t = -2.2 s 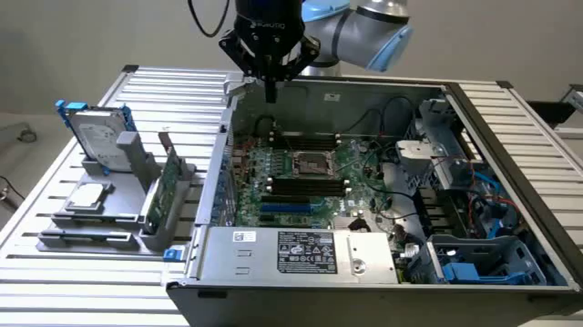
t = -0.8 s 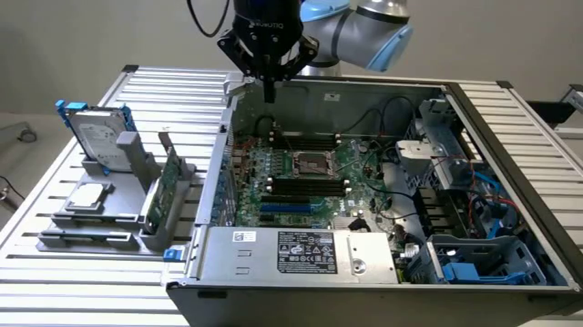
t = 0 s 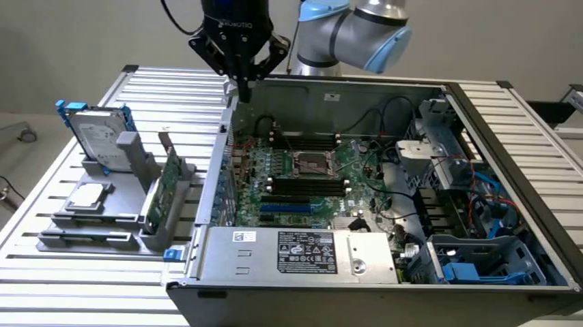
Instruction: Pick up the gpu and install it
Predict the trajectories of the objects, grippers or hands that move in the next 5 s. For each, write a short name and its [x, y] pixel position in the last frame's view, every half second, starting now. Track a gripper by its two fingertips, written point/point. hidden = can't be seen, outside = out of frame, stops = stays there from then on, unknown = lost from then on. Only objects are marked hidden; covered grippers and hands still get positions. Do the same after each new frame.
gripper: [246, 98]/[245, 98] [230, 99]/[230, 99] [215, 101]/[215, 101] [200, 103]/[200, 103] [185, 106]/[185, 105] [170, 108]/[170, 108] [157, 111]/[156, 111] [147, 113]/[147, 113] [144, 116]/[143, 116] stops

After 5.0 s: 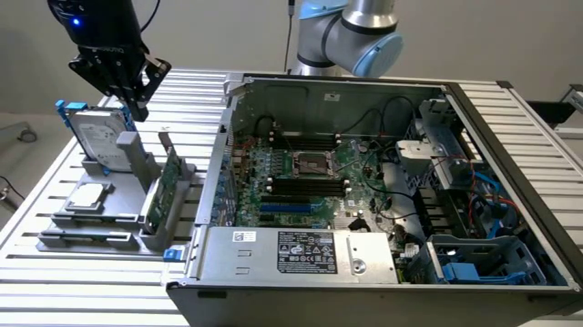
gripper: [142, 118]/[141, 118] [142, 118]/[141, 118] [142, 118]/[141, 118] [148, 119]/[134, 117] [152, 121]/[131, 118] [151, 129]/[130, 127] [151, 137]/[130, 135] [152, 143]/[131, 141] [153, 151]/[131, 149] [153, 158]/[131, 157] [153, 165]/[132, 164]

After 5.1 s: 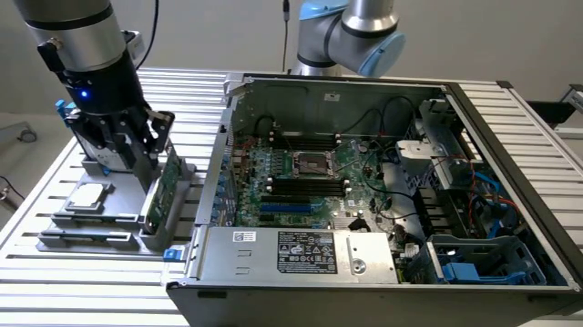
gripper: [153, 166]/[132, 165] [154, 171]/[133, 171] [156, 175]/[135, 175] [158, 179]/[137, 178] [160, 182]/[139, 182] [162, 186]/[142, 185] stops

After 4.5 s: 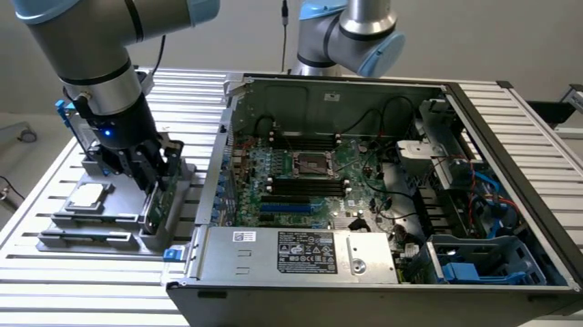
green graphics card: [162, 191] [162, 191] [162, 191] [162, 191] [162, 191] [162, 191] [162, 191] [161, 191] [158, 187] [155, 182] [152, 177]
gripper: [165, 187]/[145, 186] [165, 187]/[146, 187] [166, 187]/[147, 187] [166, 187]/[148, 187] [164, 187]/[150, 187] [162, 187]/[152, 187] [162, 187]/[152, 187] [162, 187]/[152, 187] [161, 185]/[151, 185] [158, 180]/[148, 180] [154, 172]/[144, 172]

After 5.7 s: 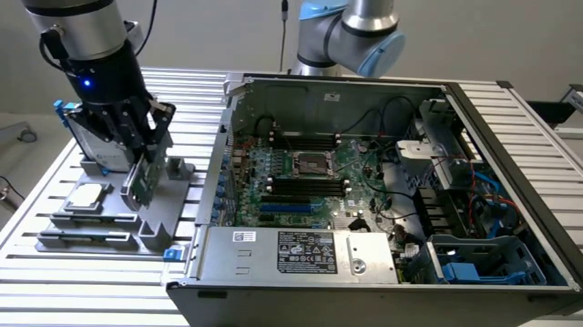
green graphics card: [147, 170] [143, 161] [140, 153] [139, 146] [142, 139] [155, 132] [169, 127] [185, 124] [202, 123] [220, 124] [237, 127]
gripper: [150, 158]/[139, 158] [148, 148]/[136, 148] [144, 140]/[132, 139] [142, 131]/[129, 131] [147, 122]/[134, 121] [161, 114]/[148, 113] [176, 109]/[163, 107] [193, 104]/[180, 103] [210, 101]/[197, 100] [228, 101]/[215, 100] [246, 104]/[233, 103]

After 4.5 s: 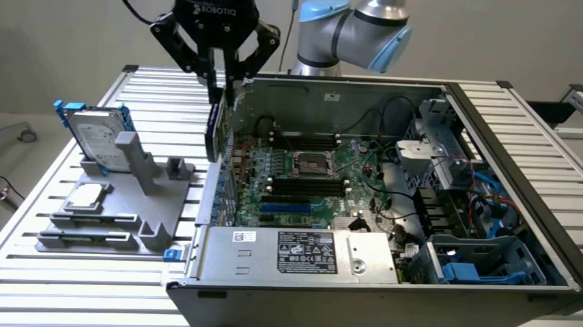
green graphics card: [220, 124] [237, 127] [256, 131] [275, 135] [292, 137] [310, 138] [323, 139] [329, 140] stops
gripper: [228, 101]/[215, 100] [246, 104]/[233, 103] [264, 110]/[251, 109] [281, 115]/[269, 114] [297, 119]/[285, 118] [313, 122]/[301, 121] [327, 123]/[316, 123] stops

